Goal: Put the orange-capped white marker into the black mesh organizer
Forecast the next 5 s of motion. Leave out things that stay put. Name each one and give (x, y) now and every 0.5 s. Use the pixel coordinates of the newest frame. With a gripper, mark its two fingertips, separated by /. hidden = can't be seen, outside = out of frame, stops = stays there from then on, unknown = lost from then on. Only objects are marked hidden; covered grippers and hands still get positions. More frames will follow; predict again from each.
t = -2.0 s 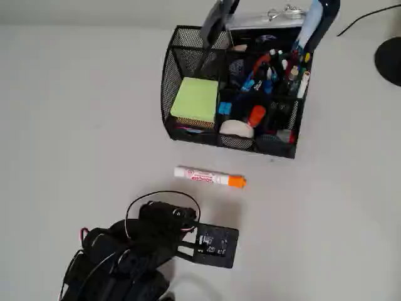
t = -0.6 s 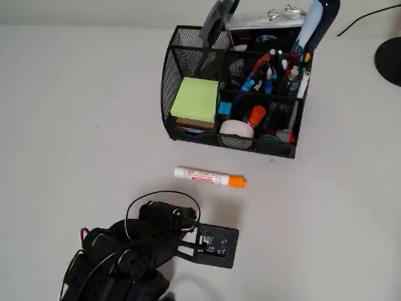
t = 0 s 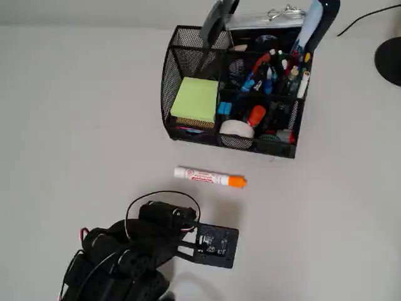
orange-capped white marker: (210, 177) (210, 177) (210, 177) (204, 162) (194, 138) (191, 112) (219, 78) (239, 57) (233, 77) (232, 68) (229, 77)
black robot gripper: (168, 248)/(169, 241) (169, 247)/(169, 237) (190, 205)/(193, 187) (197, 172)/(198, 153) (193, 145)/(191, 130) (196, 118)/(189, 107) (223, 88)/(213, 81) (243, 69)/(230, 65) (239, 86)/(225, 82) (237, 86)/(218, 81) (219, 124)/(202, 111)

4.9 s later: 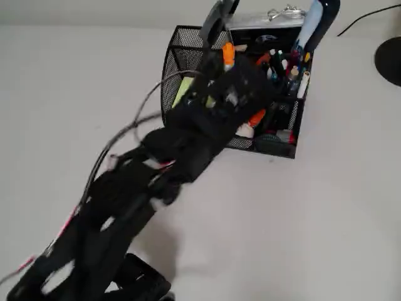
black robot gripper: (231, 98)/(209, 86) (170, 224)/(170, 213) (167, 245)/(169, 237) stops

